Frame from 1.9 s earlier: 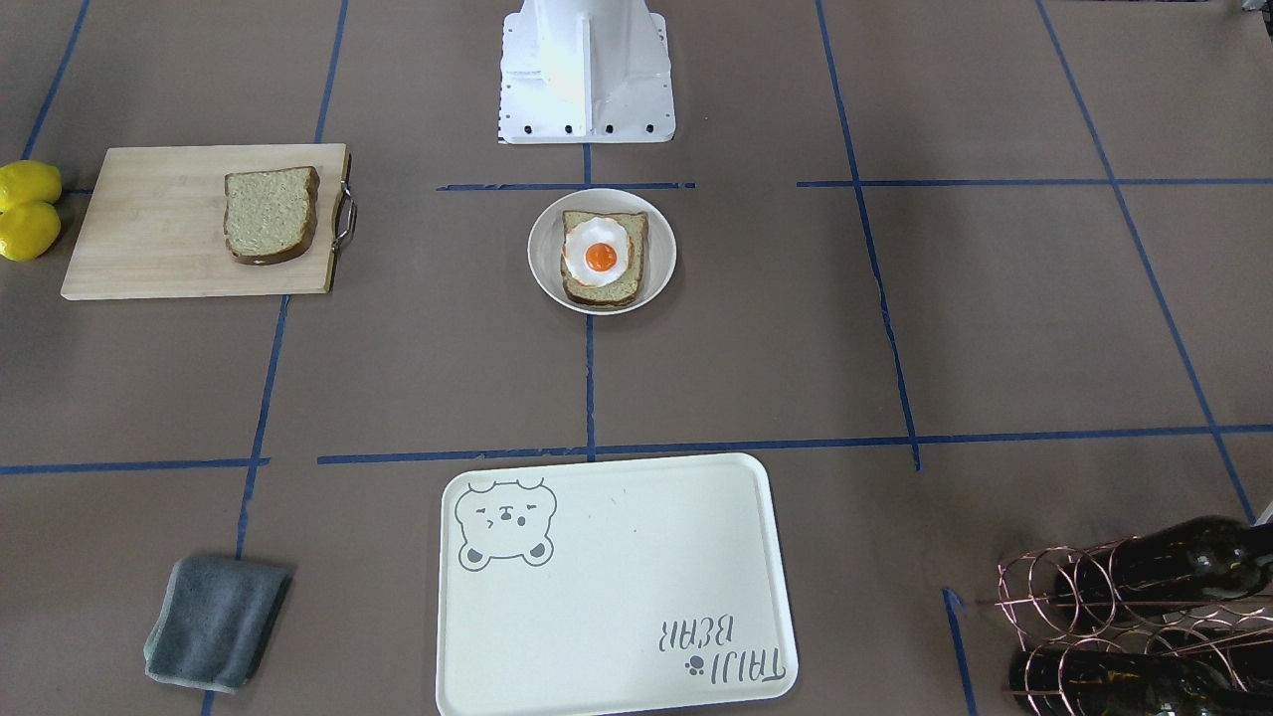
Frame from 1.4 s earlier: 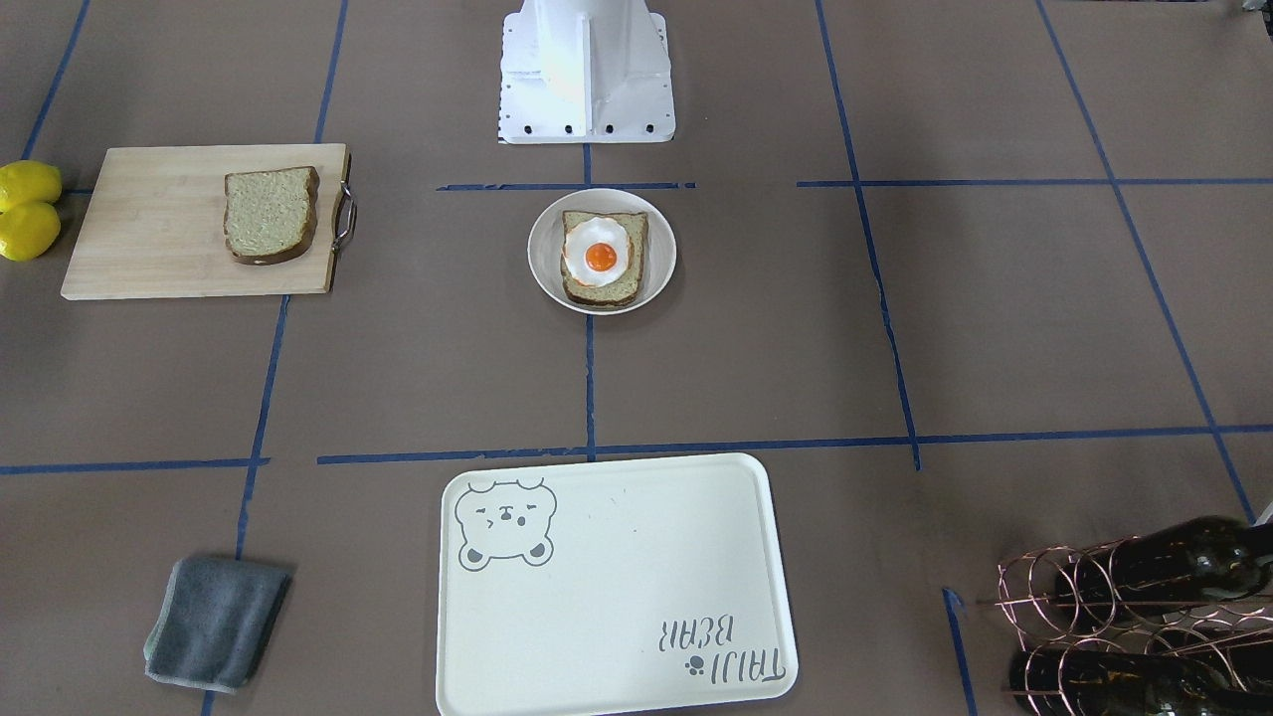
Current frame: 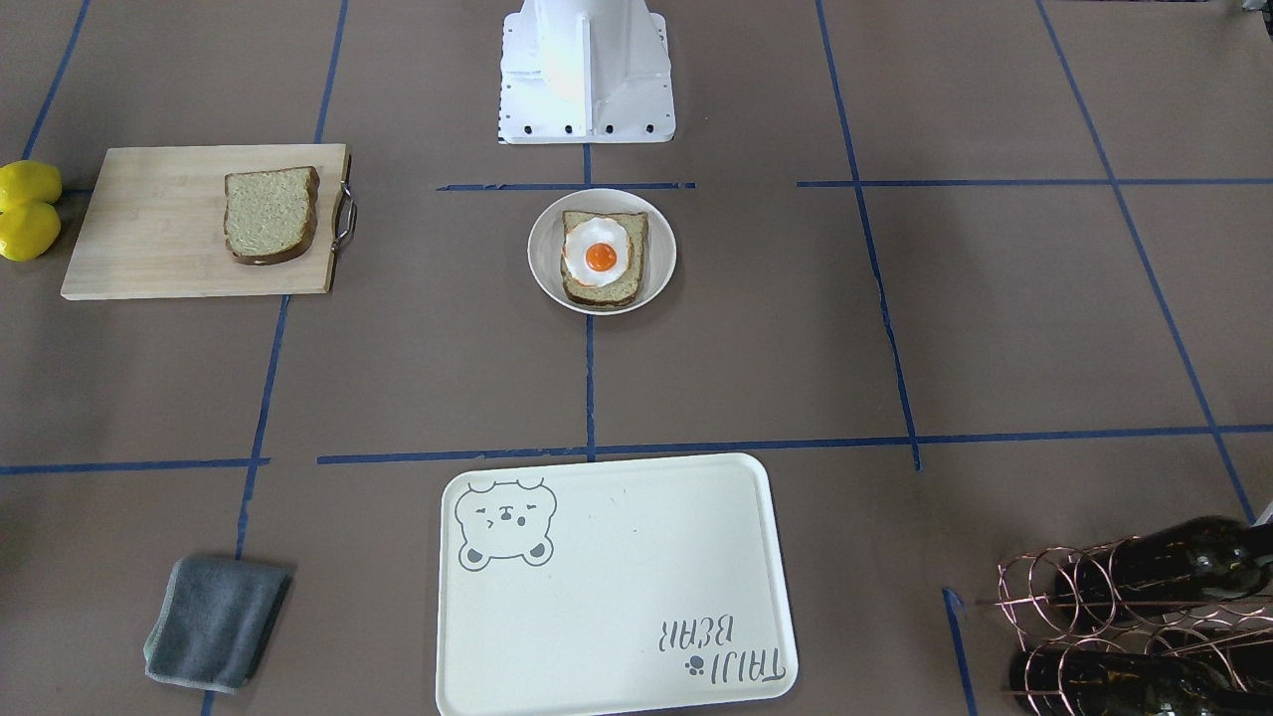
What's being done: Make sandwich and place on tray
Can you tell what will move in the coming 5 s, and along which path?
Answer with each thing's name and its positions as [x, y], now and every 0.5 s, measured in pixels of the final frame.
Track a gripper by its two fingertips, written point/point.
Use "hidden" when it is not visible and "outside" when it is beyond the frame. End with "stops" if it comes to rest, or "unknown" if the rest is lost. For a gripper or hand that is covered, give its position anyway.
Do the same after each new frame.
plain bread slice: [271, 213] [271, 213] [271, 213] [271, 213] [271, 213] [273, 211] [278, 209] [282, 207] [288, 192] [295, 175] [315, 165]
robot's right gripper: outside [90, 233]/[18, 260] [210, 219]/[146, 240] [252, 214]/[197, 232] [258, 214]/[210, 229] [255, 213]/[214, 225] [244, 218]/[231, 222] [249, 213]/[243, 215] [257, 200]/[254, 201] [256, 183]/[253, 185] [274, 162]/[271, 164]

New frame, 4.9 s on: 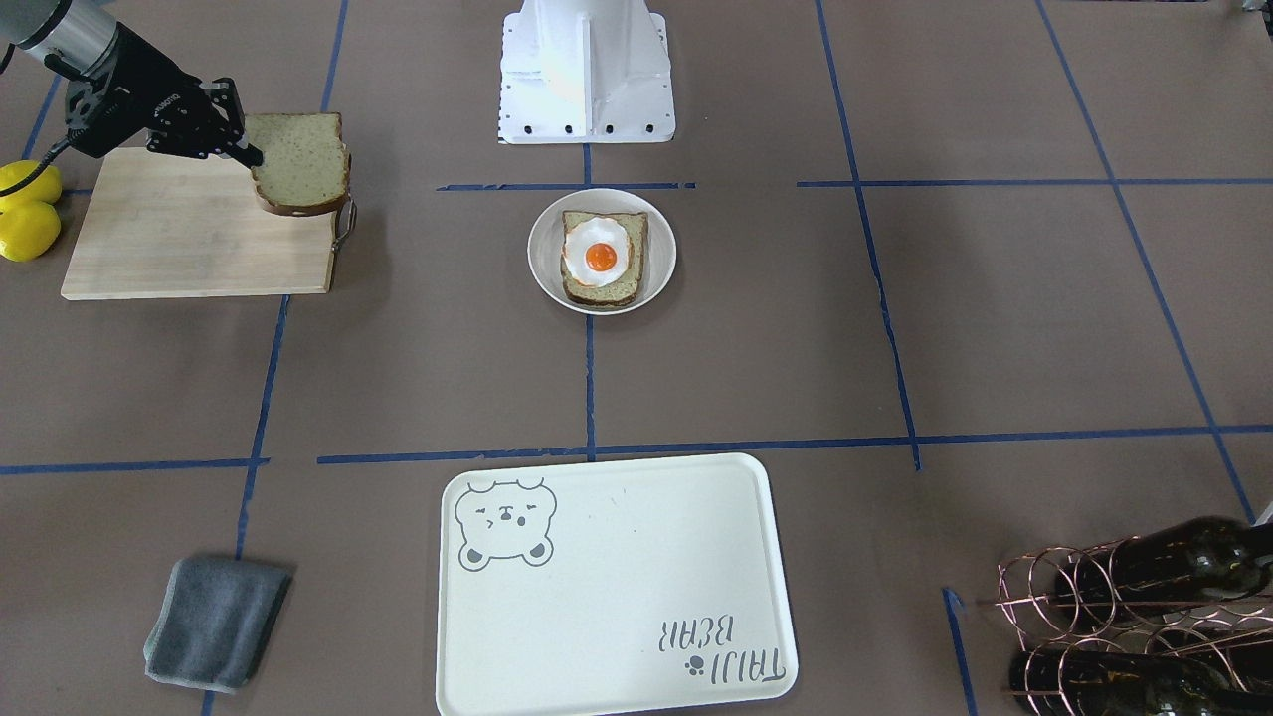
plain bread slice: [300, 161] [379, 183] [479, 193] [582, 202] [608, 221] [605, 232] stops
robot's left gripper: outside outside outside outside outside outside outside outside outside outside/[1211, 276] [1087, 278]/[1010, 254]
robot's right gripper: [264, 163]/[261, 165] [339, 181]/[337, 182] [471, 201]/[469, 202] [567, 199]/[565, 200] [576, 219]/[573, 220] [572, 232]/[569, 233] [577, 231]/[557, 236] [588, 221]/[529, 238] [533, 261]/[467, 277] [383, 311]/[307, 335] [145, 312]/[58, 346]

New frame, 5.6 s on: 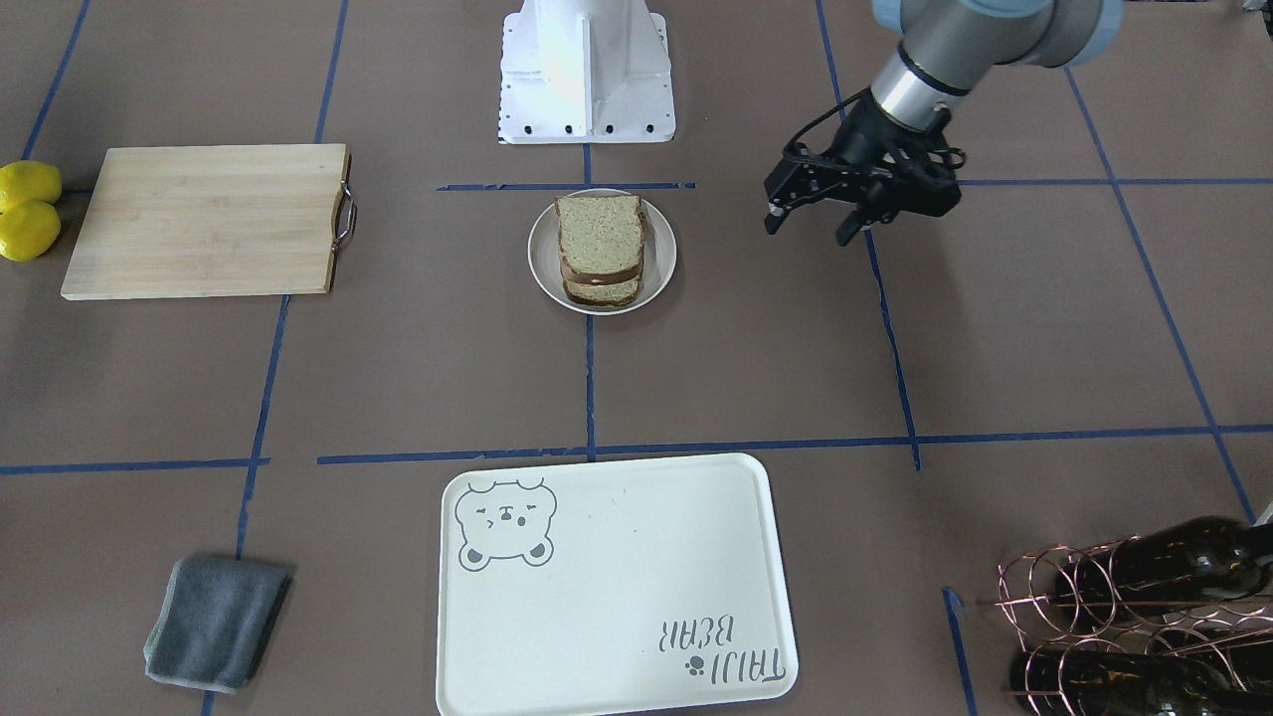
plain bread slice: [601, 239] [601, 239] [601, 239] [601, 239] [601, 239] [599, 238] [596, 235] [593, 233] [598, 236] [606, 252] [612, 323]
round white plate: [601, 251] [601, 251] [601, 251] [601, 251] [601, 251] [600, 250] [598, 248] [597, 247] [600, 252] [608, 269] [615, 341]
bread slice with egg topping: [603, 257] [603, 257] [603, 257] [603, 257] [603, 257] [602, 256] [599, 254] [598, 254] [602, 260] [610, 278] [617, 350]
robot's left gripper: [840, 245]/[773, 233] [726, 233]/[666, 229] [711, 260]/[659, 258] [698, 259]/[658, 258] [686, 253]/[656, 252] [678, 251]/[658, 250] [670, 246]/[655, 245] [660, 241]/[658, 241] [658, 234]/[656, 234] [682, 260]/[680, 260] [698, 327]/[695, 326]

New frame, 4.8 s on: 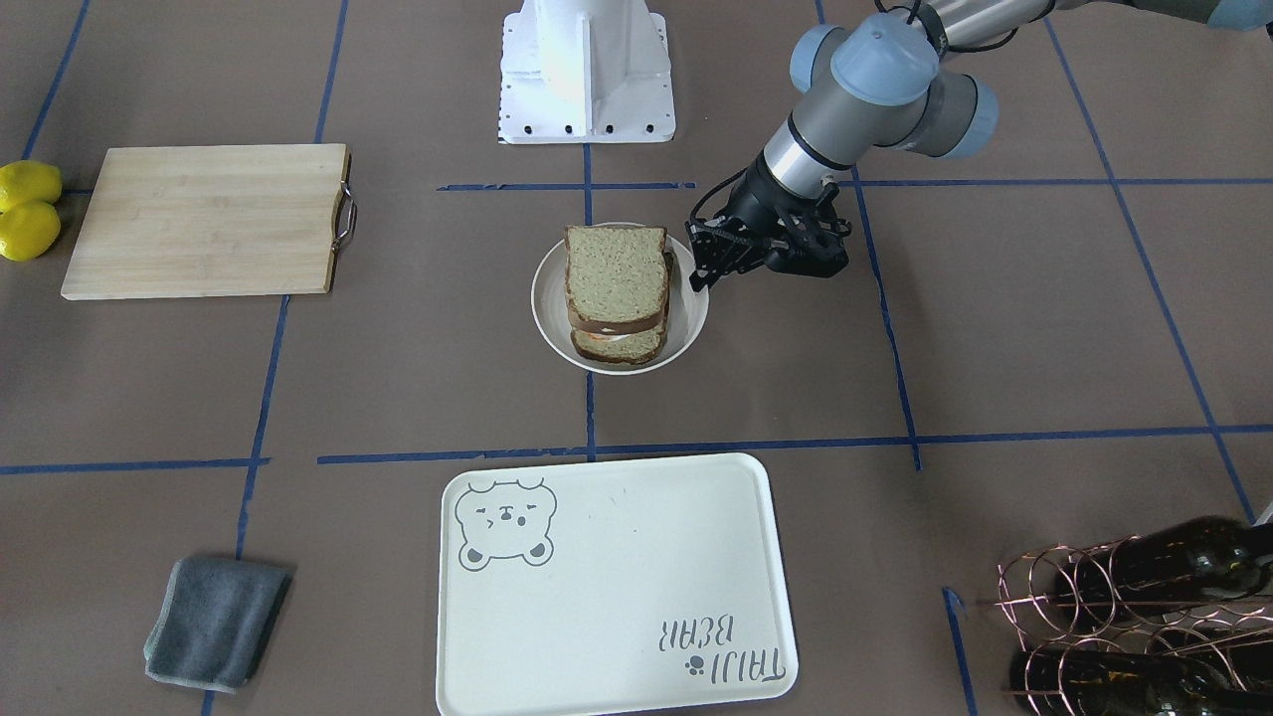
plain bread slice: [617, 278] [607, 375] [600, 468] [597, 541] [604, 561] stops
round white plate: [619, 298] [612, 393] [606, 486] [605, 558] [616, 575] stops
bread slice with egg topping: [621, 306] [614, 403] [608, 494] [607, 565] [616, 581] stops
robot's left gripper: [696, 291]/[693, 291] [695, 384]/[693, 384] [686, 480]/[683, 481] [693, 539]/[690, 539] [701, 550]/[696, 551] [721, 546]/[666, 552] [752, 516]/[677, 514] [866, 431]/[791, 413] [1030, 379]/[953, 352] [1232, 346]/[1145, 320] outside/[1270, 278]

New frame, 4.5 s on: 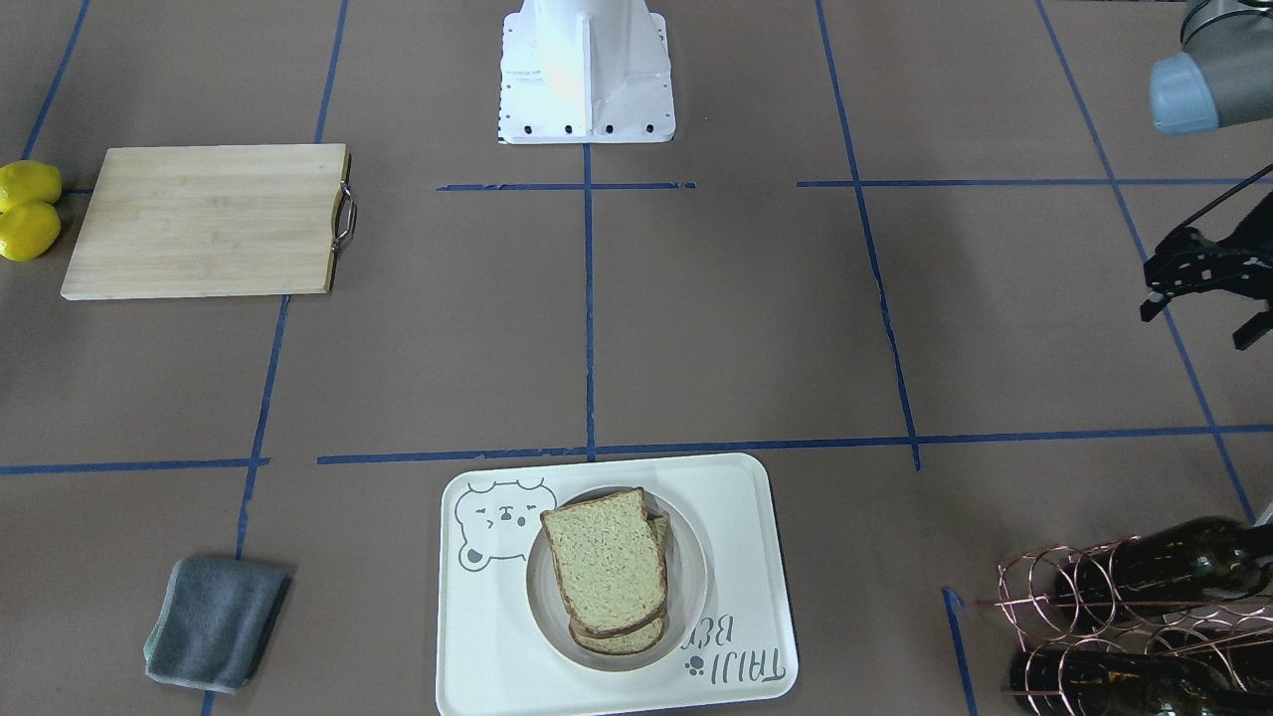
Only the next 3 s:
robot's left gripper: [1232, 346]/[1145, 320] outside/[1270, 278] outside outside stops

